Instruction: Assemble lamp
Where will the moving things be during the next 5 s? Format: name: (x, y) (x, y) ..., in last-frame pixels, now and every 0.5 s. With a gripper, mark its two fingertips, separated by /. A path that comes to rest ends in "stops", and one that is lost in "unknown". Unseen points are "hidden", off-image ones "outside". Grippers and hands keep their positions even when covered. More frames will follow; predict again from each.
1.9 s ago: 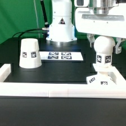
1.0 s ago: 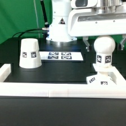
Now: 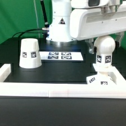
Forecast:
gripper: (95, 52)/(114, 47) (97, 52)/(113, 48) (95, 51)/(115, 49) (95, 50)/(115, 51) (97, 49)/(113, 52) (99, 48)/(112, 52) (96, 48)/(115, 52) (95, 49)/(120, 50) (95, 51)/(118, 49) (96, 51)/(117, 47) (97, 51)/(114, 47)

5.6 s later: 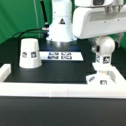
gripper: (98, 51)/(113, 48) (95, 49)/(115, 49) (95, 48)/(114, 51) (97, 48)/(112, 52) (97, 47)/(114, 52) (94, 49)/(117, 51) (93, 51)/(118, 49) (95, 52)/(117, 49) (95, 52)/(113, 48) (96, 52)/(109, 48) (95, 52)/(110, 48)

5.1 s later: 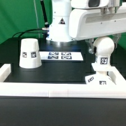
gripper: (95, 52)/(111, 49) (93, 50)/(114, 50) (96, 49)/(115, 51) (97, 48)/(113, 52) (95, 49)/(116, 52) (94, 50)/(119, 50) (95, 52)/(117, 48) (95, 53)/(113, 48) (97, 53)/(110, 47) (98, 53)/(108, 48) (95, 51)/(112, 49)

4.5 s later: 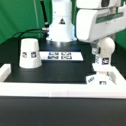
white lamp bulb: (104, 52) (103, 51) (101, 51) (99, 51) stops
white lamp base: (101, 78) (100, 78) (98, 78) (97, 78) stops
gripper: (98, 53)/(108, 48) (95, 51)/(112, 49) (90, 50)/(110, 50) (89, 48)/(113, 48) (84, 32)/(109, 32) (79, 28)/(104, 28) (71, 34)/(94, 34) (58, 34)/(81, 33) (58, 34)/(81, 34) (42, 35)/(64, 36) (32, 36)/(53, 37)

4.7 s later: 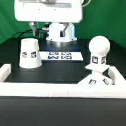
white lamp shade: (30, 54) (30, 54) (30, 54) (30, 54) (30, 54) (30, 54) (30, 54) (29, 53) (31, 51) (38, 46) (44, 41)
gripper: (38, 36)/(59, 36) (27, 35)/(48, 36) (26, 35)/(45, 36) (26, 36)/(45, 37) (31, 37)/(48, 39) (29, 41)/(46, 43) (29, 45)/(45, 47) (34, 46)/(40, 46) (37, 46)/(38, 46) (42, 41)/(43, 41) (54, 32)/(55, 32)

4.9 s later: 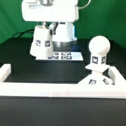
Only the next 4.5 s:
white lamp shade: (43, 42) (48, 39) (56, 34) (69, 22) (79, 20) (89, 17) (96, 19) (99, 31) (100, 41) (99, 55)
gripper: (51, 34)/(52, 34) (57, 32)/(58, 32) (64, 25)/(65, 25) (81, 9)/(83, 9) (92, 0)/(94, 0) (94, 1)/(95, 1) (109, 6)/(111, 5) (112, 18)/(113, 18) (113, 29)/(114, 29) (113, 34)/(115, 34)

